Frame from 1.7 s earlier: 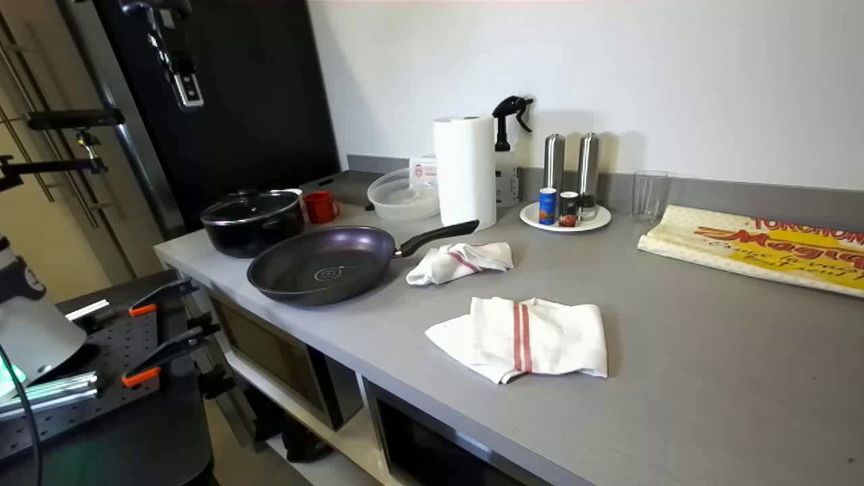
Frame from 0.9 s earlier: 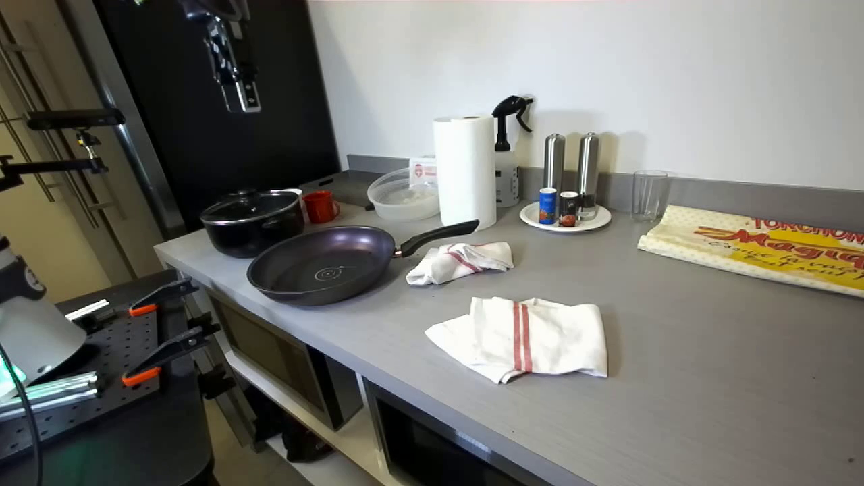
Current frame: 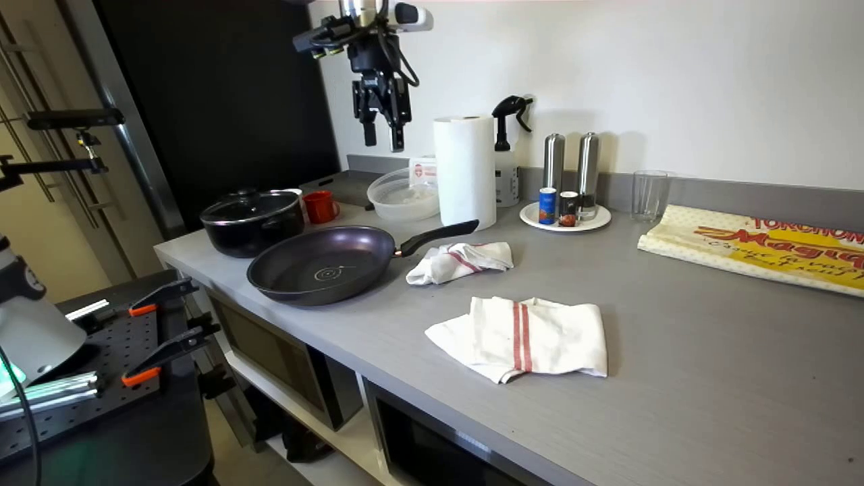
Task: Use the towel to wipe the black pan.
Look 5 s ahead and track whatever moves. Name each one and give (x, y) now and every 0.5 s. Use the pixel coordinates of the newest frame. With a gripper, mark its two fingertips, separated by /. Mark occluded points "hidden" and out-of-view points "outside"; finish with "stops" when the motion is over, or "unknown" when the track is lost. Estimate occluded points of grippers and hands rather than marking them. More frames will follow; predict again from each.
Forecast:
small white towel with red stripes: (459, 262) (459, 262) (459, 262) (459, 262) (459, 262) (459, 262) (459, 262) (459, 263) (460, 263) (468, 261) (461, 226)
gripper: (398, 153)/(373, 148) (436, 182)/(411, 173) (455, 214)/(430, 203) (462, 242)/(439, 227) (466, 252)/(444, 236) (469, 253)/(447, 238) (466, 265)/(444, 248) (464, 271)/(445, 256) (459, 269)/(452, 263) (462, 265)/(459, 263) (481, 232)/(478, 230)

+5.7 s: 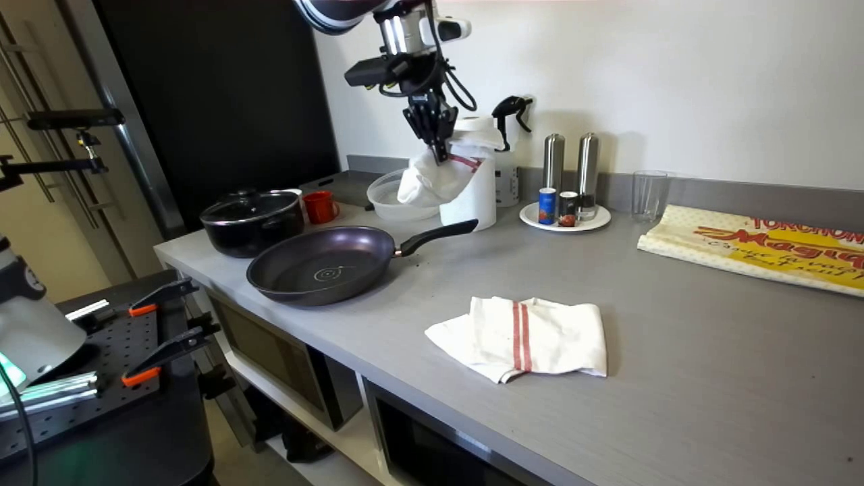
small white towel with red stripes: (445, 169) (375, 167) (335, 185) (337, 205) (339, 225) (340, 237) (343, 244) (346, 253) (348, 257) stops
gripper: (445, 165)/(442, 165) (374, 156)/(371, 157) (335, 173)/(331, 173) (324, 202)/(320, 202) (337, 223)/(333, 223) (341, 227)/(338, 227) (342, 237)/(338, 237) (346, 256)/(342, 255) (350, 262)/(346, 262) (358, 269)/(354, 268) (360, 271)/(356, 271)

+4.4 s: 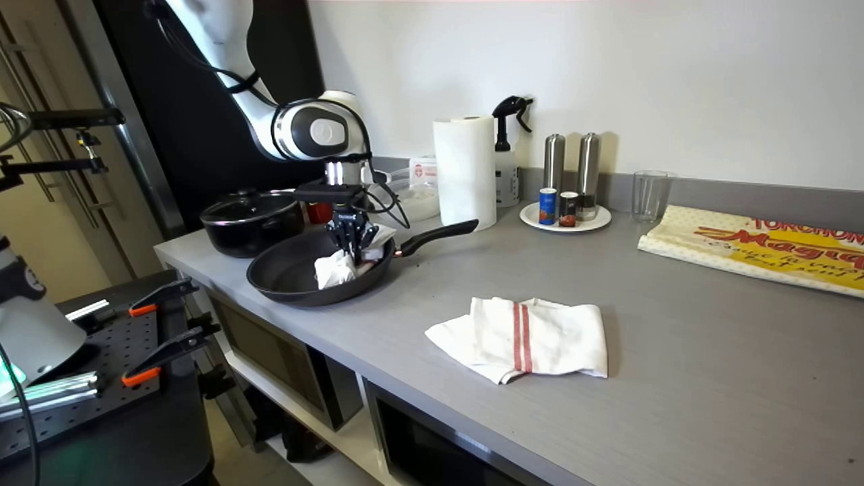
small white towel with red stripes: (352, 259) (356, 260) (333, 258) (295, 257) (310, 260) (325, 262) (327, 264) (299, 261) (287, 259) (308, 262) (332, 262)
gripper: (356, 267)/(352, 266) (361, 272)/(358, 272) (340, 264)/(336, 264) (301, 261)/(297, 262) (305, 267)/(300, 267) (334, 280)/(330, 280) (329, 277)/(325, 277) (302, 266)/(298, 267) (292, 264)/(288, 265) (312, 271)/(308, 271) (338, 273)/(335, 273)

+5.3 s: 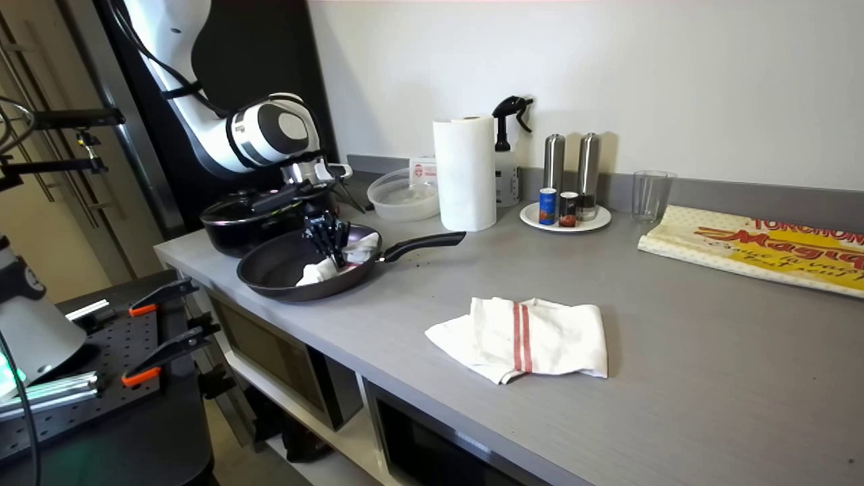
small white towel with red stripes: (339, 261) (339, 260) (339, 259) (341, 256) (343, 250) (346, 244) (345, 241) (343, 240) (340, 241) (335, 249) (331, 255)
gripper: (341, 269)/(338, 270) (341, 270)/(338, 271) (340, 269)/(336, 270) (344, 267)/(341, 269) (359, 256)/(356, 258) (362, 248)/(359, 250) (348, 241)/(345, 243) (344, 239)/(341, 242) (357, 244)/(355, 247) (359, 254)/(356, 256) (337, 263)/(334, 265)

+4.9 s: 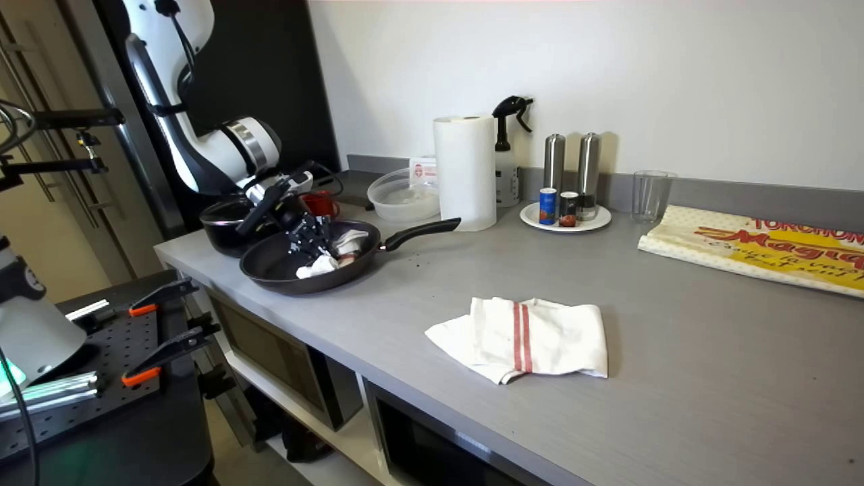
small white towel with red stripes: (331, 255) (331, 257) (341, 254) (354, 247) (370, 242) (386, 237) (402, 239) (421, 250) (434, 263) stops
gripper: (339, 262)/(336, 265) (334, 264)/(331, 267) (346, 264)/(344, 267) (355, 246)/(353, 249) (365, 230)/(364, 232) (380, 232)/(378, 232) (400, 247)/(398, 246) (420, 252)/(417, 251) (433, 267)/(430, 266) (441, 276)/(433, 272) (448, 272)/(425, 262)

